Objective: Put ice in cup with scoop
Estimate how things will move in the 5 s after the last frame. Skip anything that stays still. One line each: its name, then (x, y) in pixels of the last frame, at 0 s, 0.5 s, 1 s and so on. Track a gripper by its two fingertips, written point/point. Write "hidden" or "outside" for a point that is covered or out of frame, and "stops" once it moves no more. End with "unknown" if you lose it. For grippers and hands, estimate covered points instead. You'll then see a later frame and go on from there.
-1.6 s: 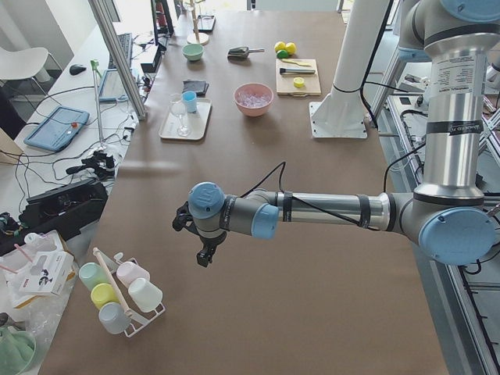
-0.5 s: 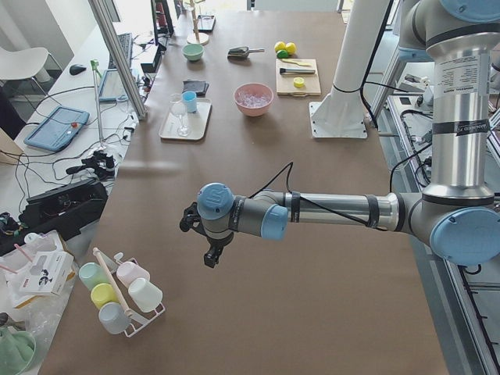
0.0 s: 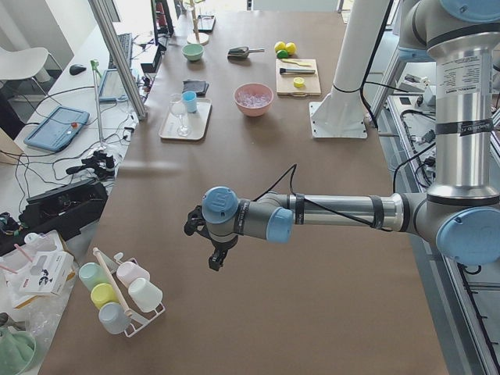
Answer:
robot's left gripper: (220, 264)/(233, 240) (212, 255)/(229, 234) (215, 227)/(236, 216) (223, 196)/(244, 193) (215, 172)/(235, 169) (229, 155)/(248, 152) (237, 143)/(256, 140) (246, 138)/(264, 137) (245, 138)/(262, 136) (238, 133)/(256, 132) (247, 140)/(266, 139)
robot's right gripper: (250, 7)/outside (250, 15)/(249, 9) (253, 27)/(252, 20) (254, 32)/(254, 25) (254, 35)/(255, 28) (252, 43)/(253, 36) (255, 50)/(256, 43) (257, 54)/(258, 47) (258, 55)/(259, 49) stops

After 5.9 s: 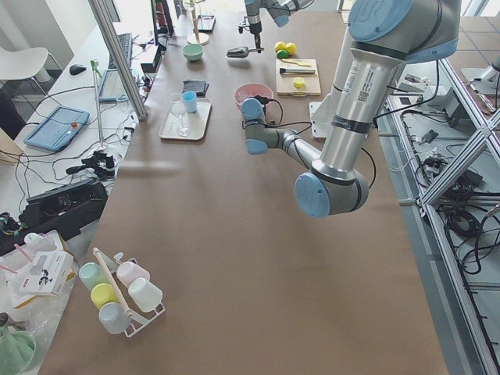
metal scoop: (241, 52) (238, 45) (236, 39) (237, 36) (243, 42) (250, 47) (254, 54) (256, 60) (257, 66) (258, 70) (259, 73)
robot's left gripper: (252, 129)/(270, 130) (257, 128)/(275, 129) (251, 128)/(269, 129) (245, 124)/(263, 126) (244, 118)/(262, 120) (248, 119)/(266, 121) (248, 117)/(266, 119) (245, 116)/(263, 118) (246, 118)/(263, 119) stops
robot's right gripper: (259, 53)/(259, 52) (257, 43)/(257, 41) (255, 34)/(254, 32) (255, 31)/(253, 29) (257, 34)/(254, 33) (265, 29)/(262, 28) (269, 29)/(265, 28) (267, 34)/(263, 33) (267, 38)/(263, 38) (267, 41)/(263, 40) (268, 43)/(264, 43)

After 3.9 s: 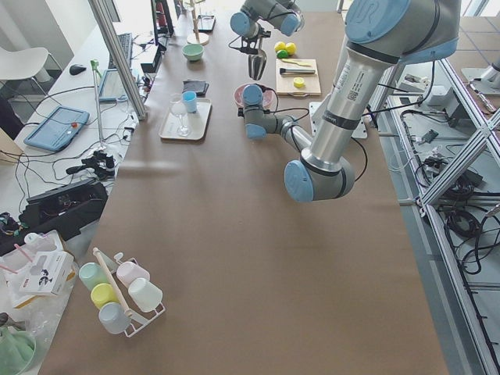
metal scoop: (257, 65) (258, 69) (259, 72) (259, 76) (259, 80) (258, 83) stops
robot's right gripper: (266, 37)/(262, 36) (267, 40)/(264, 40) (268, 43)/(264, 42) (267, 46)/(263, 45) (265, 51)/(261, 50) (263, 55)/(259, 55) (264, 59)/(260, 58) (264, 60)/(260, 60) (264, 62)/(260, 62) (262, 66)/(258, 66) (262, 68)/(259, 68)

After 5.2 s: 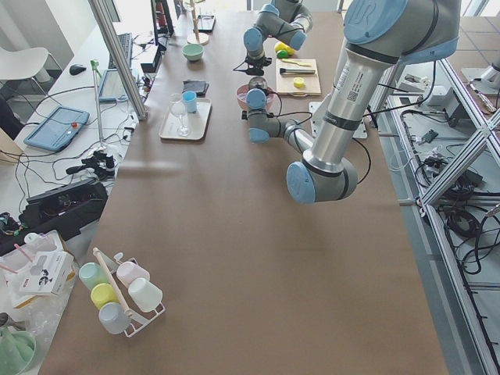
metal scoop: (258, 85) (259, 86) (260, 86) (258, 86) (254, 86) (250, 85) (250, 84) (251, 81) (251, 79) (248, 77) (243, 73)

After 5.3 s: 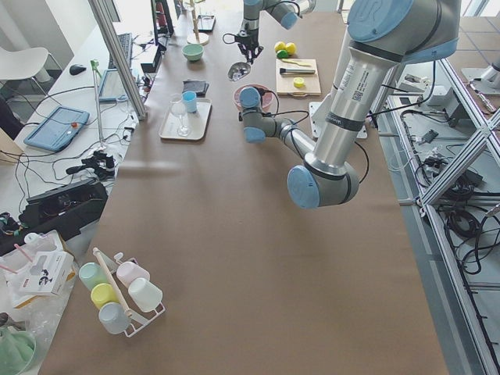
metal scoop: (240, 71) (229, 62) (221, 61) (215, 62) (210, 66) (205, 70) (201, 74) stops
robot's left gripper: (247, 122)/(265, 122) (250, 124)/(268, 124) (250, 128)/(270, 127) (253, 152)/(273, 144) (251, 170)/(270, 157) (241, 192)/(259, 178) (233, 225)/(249, 206) (230, 253)/(242, 229) (232, 272)/(241, 246) (233, 275)/(241, 248) (232, 280)/(240, 252)
robot's right gripper: (252, 64)/(249, 63) (247, 60)/(245, 58) (248, 58)/(246, 57) (242, 57)/(240, 55) (235, 66)/(235, 64) (230, 71)/(230, 70) (226, 68)/(227, 67) stops

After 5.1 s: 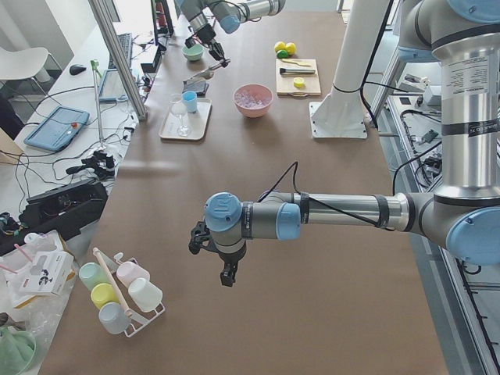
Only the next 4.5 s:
metal scoop: (203, 74) (203, 74) (202, 74) (202, 75) (202, 75) (205, 69) (209, 60) (215, 56) (222, 53) (229, 51)
robot's right gripper: (228, 67)/(228, 66) (228, 66)/(229, 65) (228, 66)/(229, 65) (227, 65)/(228, 64) (227, 65)/(228, 64) (228, 65)/(229, 65) (234, 59)/(234, 58) (245, 50)/(244, 48) (250, 43)/(250, 41) (251, 48)/(251, 46)

